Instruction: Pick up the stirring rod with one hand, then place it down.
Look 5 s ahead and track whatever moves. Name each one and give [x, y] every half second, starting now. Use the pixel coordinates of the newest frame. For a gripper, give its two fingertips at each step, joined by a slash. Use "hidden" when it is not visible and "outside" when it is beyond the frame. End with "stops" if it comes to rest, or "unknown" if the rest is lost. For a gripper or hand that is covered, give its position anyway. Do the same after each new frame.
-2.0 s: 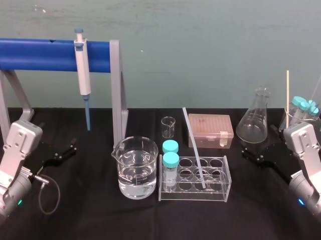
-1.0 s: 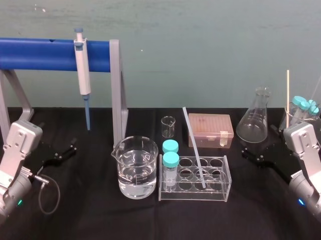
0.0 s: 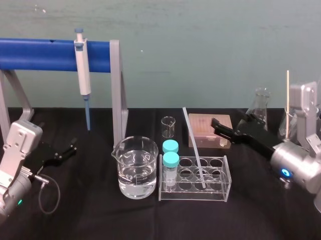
white translucent stirring rod: [194, 148] [194, 148] [194, 148] [194, 148] [194, 148] [195, 146] [196, 145] [202, 133] [210, 115] [234, 97] [261, 82]
robot's right gripper: [212, 121]/[236, 113] [183, 124]/[204, 114] [173, 127]/[194, 117] [173, 130]/[194, 120] [174, 129]/[192, 120] [179, 127]/[188, 122] [184, 125]/[186, 124] [184, 119]/[186, 118] [191, 111]/[193, 110] [234, 59]/[237, 58] [257, 58]/[260, 57]

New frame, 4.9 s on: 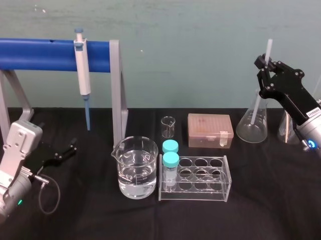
white translucent stirring rod: [261, 82] [259, 84] [258, 86] [257, 87] [257, 88] [257, 88] [257, 88] [257, 88] [252, 90] [235, 101] [211, 118]
robot's right gripper: [256, 58]/[259, 57] [255, 60]/[257, 59] [252, 63]/[254, 62] [251, 63]/[254, 62] [251, 64]/[253, 63] [251, 64]/[254, 63] [252, 64]/[254, 63] [252, 64]/[254, 63] [251, 66]/[253, 65] [225, 70]/[227, 69] [200, 97]/[202, 96]

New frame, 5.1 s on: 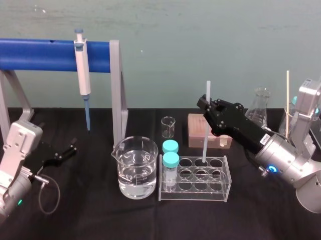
white translucent stirring rod: [207, 121] [203, 123] [201, 131] [200, 138] [199, 145] [196, 145] [194, 145] [193, 148] stops
robot's right gripper: [198, 99]/[200, 98] [195, 102]/[196, 100] [192, 110]/[194, 108] [191, 117]/[193, 116] [189, 126]/[191, 125] [190, 126]/[192, 125] [186, 127]/[193, 121] [181, 130]/[197, 118] [189, 124]/[211, 111] [237, 115]/[265, 109] [238, 125]/[266, 119]

